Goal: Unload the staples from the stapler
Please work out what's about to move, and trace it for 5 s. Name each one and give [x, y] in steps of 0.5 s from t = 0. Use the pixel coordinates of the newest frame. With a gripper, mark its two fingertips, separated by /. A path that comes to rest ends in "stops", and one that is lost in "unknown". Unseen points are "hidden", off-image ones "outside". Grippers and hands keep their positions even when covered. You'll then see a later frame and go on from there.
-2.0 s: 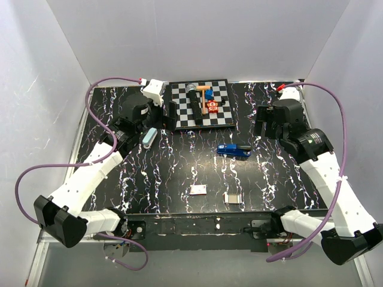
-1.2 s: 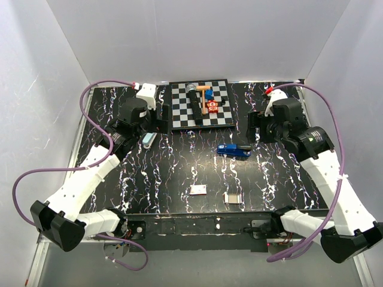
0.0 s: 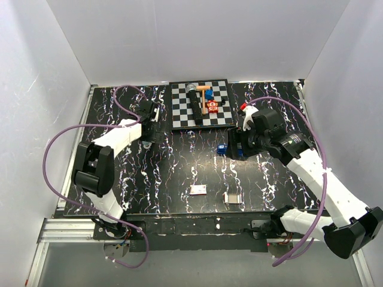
light blue and white stapler: [150, 138] [150, 138] [151, 139] [154, 138] [160, 139] [169, 153] [177, 161] stops
robot's left gripper: [140, 139]/[158, 142] [142, 142]/[157, 144] [147, 143]/[154, 144] [150, 143]/[154, 144] [160, 143]/[164, 143] [169, 158]/[174, 156] [178, 167]/[182, 165] [184, 166]/[190, 162] [188, 161]/[199, 156] [178, 152]/[197, 151] [164, 136]/[183, 144]
robot's right gripper: [225, 153]/[243, 148] [224, 154]/[241, 149] [224, 155]/[239, 150] [223, 156]/[238, 151] [226, 157]/[242, 152] [229, 161]/[244, 156] [231, 164]/[247, 159] [232, 166]/[248, 161] [232, 167]/[249, 161] [223, 168]/[238, 159] [206, 166]/[216, 151]

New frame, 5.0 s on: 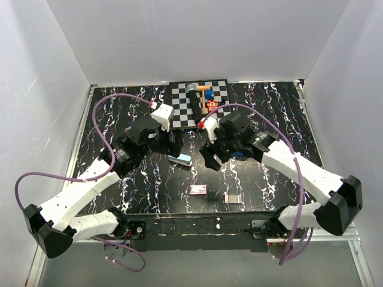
robot's left gripper: [163, 136]/[183, 144] [158, 136]/[178, 148] [158, 137]/[176, 150] [154, 136]/[174, 149] [154, 136]/[173, 149] [155, 137]/[174, 149] [154, 138]/[174, 147] [167, 143]/[186, 152] [177, 145]/[194, 154] [181, 148]/[196, 157] [181, 150]/[191, 156]
robot's right gripper: [205, 166]/[215, 151] [191, 165]/[196, 150] [183, 169]/[185, 158] [186, 167]/[186, 167] [190, 163]/[190, 163] [190, 150]/[190, 150] [203, 139]/[204, 138] [217, 145]/[227, 139] [225, 157]/[236, 151] [226, 161]/[236, 155] [224, 163]/[233, 157]

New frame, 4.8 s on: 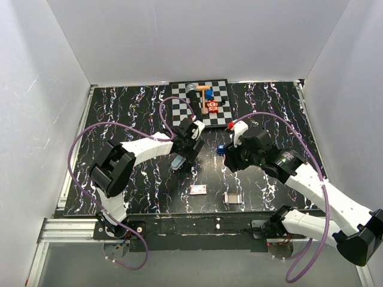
light blue and white stapler: [180, 159] [180, 159] [179, 159] [182, 157] [186, 172] [186, 179] [185, 179] [185, 180] [183, 182] [184, 185] [185, 184]
robot's left gripper: [181, 149]/[193, 157] [182, 151]/[189, 155] [183, 150]/[187, 153] [188, 149]/[192, 153] [192, 166]/[193, 171] [192, 173]/[192, 179] [192, 173]/[192, 179] [191, 173]/[191, 179] [190, 175]/[190, 181] stops
robot's right gripper: [224, 163]/[234, 156] [223, 164]/[233, 158] [224, 165]/[233, 158] [223, 160]/[232, 151] [209, 176]/[212, 163] [200, 179]/[201, 169] [194, 179]/[194, 169] [191, 180]/[191, 171] [190, 177]/[190, 177] [195, 184]/[195, 184] [200, 189]/[200, 188]

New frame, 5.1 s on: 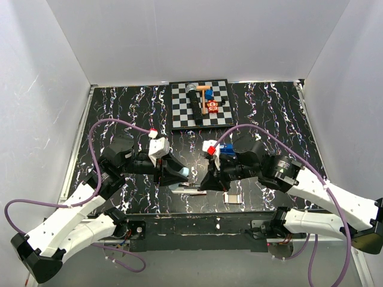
light blue and white stapler: [186, 184] [185, 174] [185, 167] [185, 161] [185, 159] [183, 157] [181, 158] [178, 157] [177, 157] [178, 157] [176, 154]
robot's left gripper: [188, 172]/[188, 178] [188, 163]/[189, 169] [185, 152]/[188, 157] [186, 147]/[189, 150] [185, 147]/[189, 149] [183, 139]/[187, 140] [182, 140]/[187, 141] [181, 134]/[186, 135] [182, 135]/[186, 135] [184, 135]/[188, 135] [184, 137]/[188, 139]
robot's right gripper: [200, 187]/[200, 185] [203, 177]/[206, 166] [194, 151]/[194, 151] [192, 148]/[192, 148] [187, 152]/[187, 152] [184, 156]/[184, 156] [180, 158]/[180, 158] [176, 160]/[176, 160] [175, 160]/[175, 160] [178, 159]/[178, 159] [189, 155]/[189, 155]

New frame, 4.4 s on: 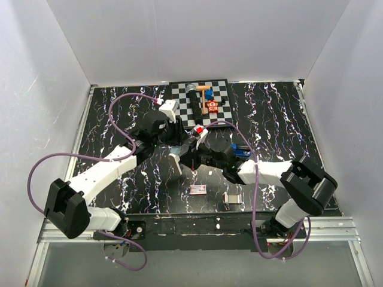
light blue and white stapler: [178, 157] [177, 154] [176, 151] [179, 157] [181, 161] [182, 164] [184, 169] [186, 173] [183, 161] [169, 146] [158, 139]
robot's left gripper: [183, 134]/[188, 135] [184, 136]/[188, 138] [179, 137]/[183, 140] [186, 145]/[188, 148] [188, 150]/[189, 154] [189, 154]/[189, 159] [191, 168]/[189, 174] [195, 170]/[194, 176] [191, 148]/[193, 153] [173, 131]/[178, 133] [157, 129]/[162, 130]
robot's right gripper: [177, 159]/[177, 159] [186, 156]/[186, 156] [205, 148]/[205, 148] [200, 166]/[200, 166] [192, 165]/[192, 165] [187, 162]/[187, 162] [187, 175]/[187, 175] [195, 174]/[195, 174] [207, 163]/[207, 163] [213, 163]/[213, 163] [213, 167]/[213, 167]

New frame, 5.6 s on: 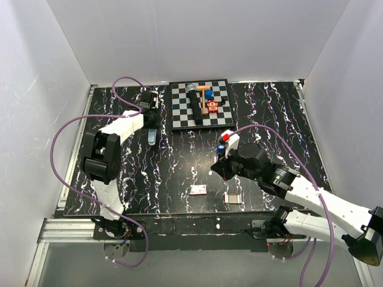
dark blue stapler: [234, 151] [234, 151] [234, 151] [234, 151] [234, 151] [234, 151] [234, 151] [233, 150] [229, 148] [213, 147] [203, 149]
robot's left gripper: [152, 127]/[157, 127] [148, 129]/[159, 130] [145, 121]/[160, 121] [161, 116]/[176, 118] [202, 123]/[214, 129] [210, 135]/[221, 142] [197, 142]/[209, 150] [190, 144]/[202, 152] [187, 146]/[200, 155] [185, 149]/[198, 158] [183, 150]/[196, 159]
robot's right gripper: [211, 166]/[211, 166] [211, 166]/[211, 166] [213, 164]/[216, 162] [233, 150]/[240, 148] [249, 151]/[253, 152] [247, 148]/[259, 154] [248, 145]/[259, 153] [245, 139]/[255, 148] [237, 135]/[247, 144] [220, 132]/[229, 138] [210, 130]/[221, 136]

